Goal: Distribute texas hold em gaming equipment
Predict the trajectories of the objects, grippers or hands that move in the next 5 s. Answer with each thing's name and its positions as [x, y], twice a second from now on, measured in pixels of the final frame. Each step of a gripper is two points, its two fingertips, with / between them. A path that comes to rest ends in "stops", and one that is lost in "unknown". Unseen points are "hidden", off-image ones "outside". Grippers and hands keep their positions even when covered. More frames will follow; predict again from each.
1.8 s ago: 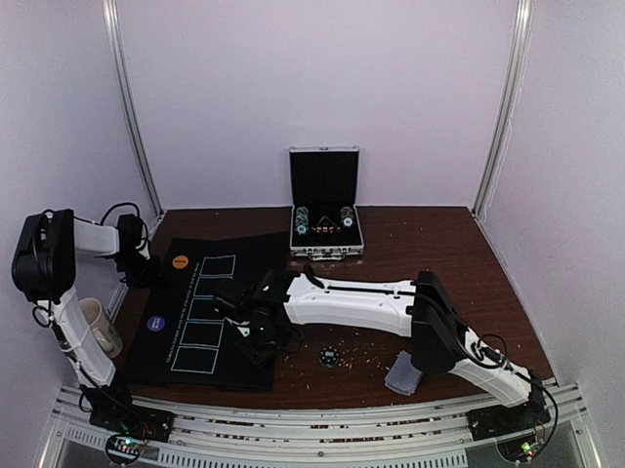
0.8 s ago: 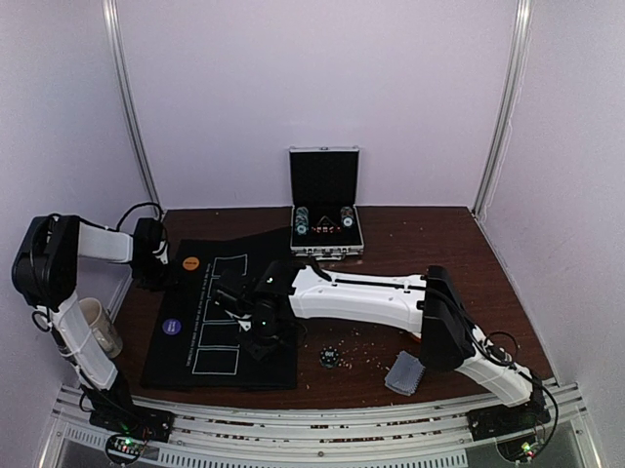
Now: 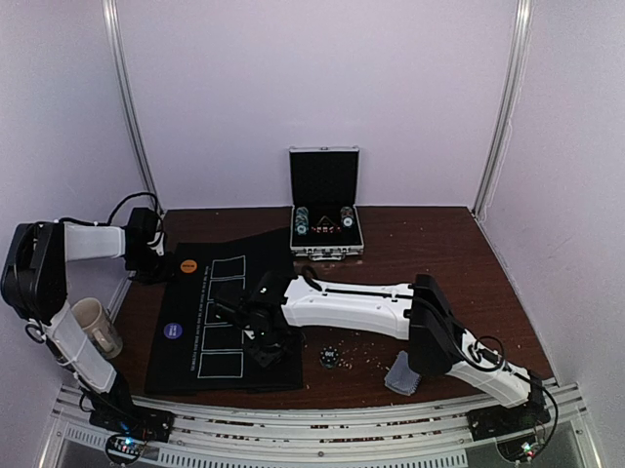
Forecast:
green poker chip stack: hidden [271, 354] [271, 354] [271, 354] hidden hidden hidden hidden hidden [183, 303] [179, 306]
left gripper: [171, 279]/[174, 269] [168, 261]/[175, 245] [186, 252]/[190, 239] [267, 326]/[283, 313] [268, 358]/[288, 348] [266, 361]/[283, 352] [265, 360]/[280, 352] [258, 357]/[273, 349] [228, 337]/[243, 330] [189, 314]/[203, 309] [172, 309]/[187, 304]
right gripper: [259, 359]/[271, 366] [248, 356]/[268, 368] [237, 331]/[257, 351] [361, 252]/[372, 280] [363, 262]/[375, 290] [362, 264]/[373, 293] [361, 266]/[373, 294] [360, 268]/[372, 296] [361, 271]/[373, 299] [361, 274]/[374, 301] [363, 277]/[376, 304]

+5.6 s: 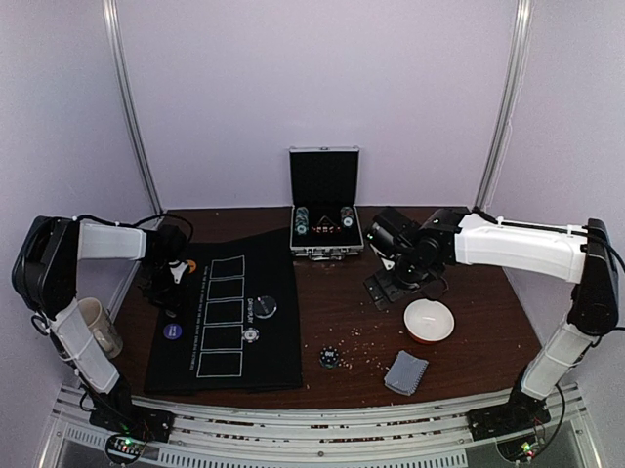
black poker mat: [228, 313] [228, 313] [228, 313] [228, 313] [228, 313] [226, 310] [216, 302] [214, 300] [213, 300] [212, 300] [218, 302]
purple blind button: [173, 331] [173, 331] [173, 331] [173, 331] [173, 331] [171, 329] [162, 321] [160, 319] [160, 319] [159, 318] [165, 320]
clear dealer button: [265, 307] [265, 307] [265, 307] [265, 307] [265, 307] [263, 304] [250, 294] [247, 292] [246, 291] [246, 291] [253, 294]
green poker chip stack: [172, 310] [172, 310] [172, 310] [172, 310] [172, 310] [170, 308] [162, 301] [160, 299] [159, 299] [159, 299] [164, 300]
white and blue poker chip: [251, 335] [251, 335] [251, 335] hidden hidden [249, 330] [237, 319] [236, 317] hidden hidden hidden
left gripper: [165, 312]/[181, 308] [169, 307]/[188, 300] [200, 280]/[217, 263] [222, 314]/[241, 300] [242, 342]/[260, 332] [241, 336]/[256, 328] [230, 324]/[243, 316] [227, 321]/[241, 312] [227, 324]/[243, 313] [227, 327]/[246, 314] [233, 334]/[253, 321]
right gripper: [365, 283]/[380, 309] [365, 282]/[380, 309] [364, 280]/[379, 307] [363, 280]/[378, 307] [362, 280]/[377, 306] [362, 281]/[376, 308] [356, 283]/[371, 310] [300, 287]/[309, 314] [280, 300]/[285, 319] [279, 315]/[282, 324] [286, 326]/[288, 331]

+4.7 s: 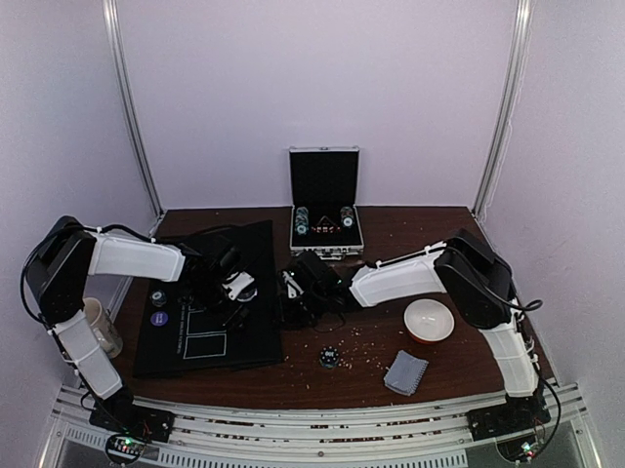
black poker mat: [212, 299] [224, 305] [228, 308] stops
purple blind button: [159, 318] [171, 323] [176, 327] stops
clear dealer button: [245, 291] [260, 298] [267, 302] stops
green poker chip stack: [158, 298] [170, 302] [175, 305] stops
left gripper: [228, 329]/[247, 315] [239, 340]/[259, 326] [246, 342]/[266, 330] [244, 335]/[259, 327] [235, 325]/[249, 317] [219, 307]/[233, 300] [209, 290]/[223, 285] [203, 270]/[217, 267] [200, 257]/[215, 254] [200, 248]/[215, 245] [197, 232]/[212, 231]
right gripper: [278, 322]/[280, 327] [294, 330]/[296, 335] [301, 337]/[303, 342] [301, 337]/[303, 342] [301, 337]/[303, 342] [301, 337]/[303, 342] [301, 337]/[303, 341] [302, 338]/[304, 343] [303, 339]/[305, 344] [302, 338]/[305, 344] [298, 332]/[306, 346]

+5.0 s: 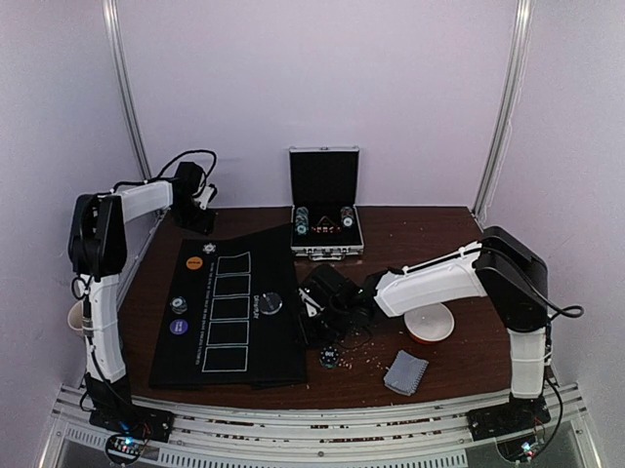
black poker chip stack: [329, 358] [329, 358] hidden hidden hidden hidden hidden hidden [274, 354] [274, 354] hidden
left gripper: [197, 232]/[212, 231] [189, 219]/[203, 214] [200, 240]/[215, 232] [203, 247]/[219, 239] [203, 247]/[219, 239] [203, 247]/[219, 239] [204, 247]/[220, 239] [206, 249]/[223, 240] [209, 251]/[226, 241] [245, 314]/[264, 303] [265, 369]/[288, 356]
right gripper: [298, 331]/[306, 346] [293, 313]/[304, 335] [307, 344]/[321, 362] [314, 358]/[327, 370] [310, 352]/[322, 362] [284, 353]/[297, 361] [258, 357]/[272, 366] [250, 354]/[267, 369] [243, 351]/[263, 371] [301, 302]/[319, 327] [338, 294]/[353, 321]

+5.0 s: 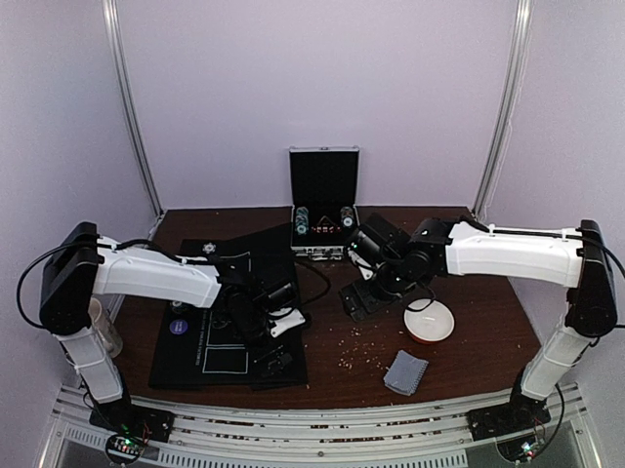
left gripper: [267, 373]/[290, 361] [266, 369]/[287, 358] [266, 364]/[284, 354] [254, 349]/[270, 340] [227, 313]/[242, 304] [206, 255]/[221, 249] [202, 248]/[217, 244] [201, 250]/[217, 246] [201, 250]/[217, 246] [201, 250]/[217, 246] [198, 239]/[217, 233]

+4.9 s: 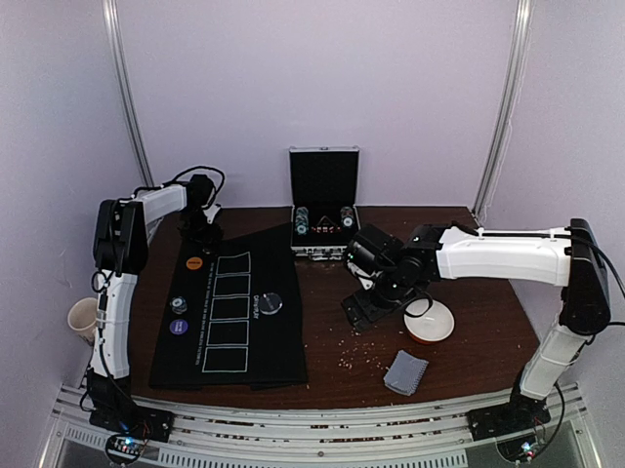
blue-backed card deck: [405, 373] [405, 373] [405, 373] [405, 373] [405, 373] [405, 373] [378, 369] [350, 365] [326, 361] stops
left gripper: [198, 250]/[220, 245] [197, 207]/[209, 200] [217, 242]/[238, 231] [224, 254]/[248, 244] [226, 254]/[251, 243] [227, 254]/[253, 243] [227, 255]/[253, 242] [228, 256]/[252, 242] [228, 256]/[253, 241] [263, 322]/[294, 315] [308, 380]/[349, 350]
right gripper: [343, 303]/[359, 331] [356, 279]/[367, 309] [382, 326]/[386, 353] [383, 346]/[385, 370] [381, 351]/[382, 373] [383, 359]/[381, 378] [352, 359]/[358, 380] [321, 360]/[335, 381] [294, 361]/[318, 382] [333, 318]/[353, 343] [357, 295]/[364, 326]

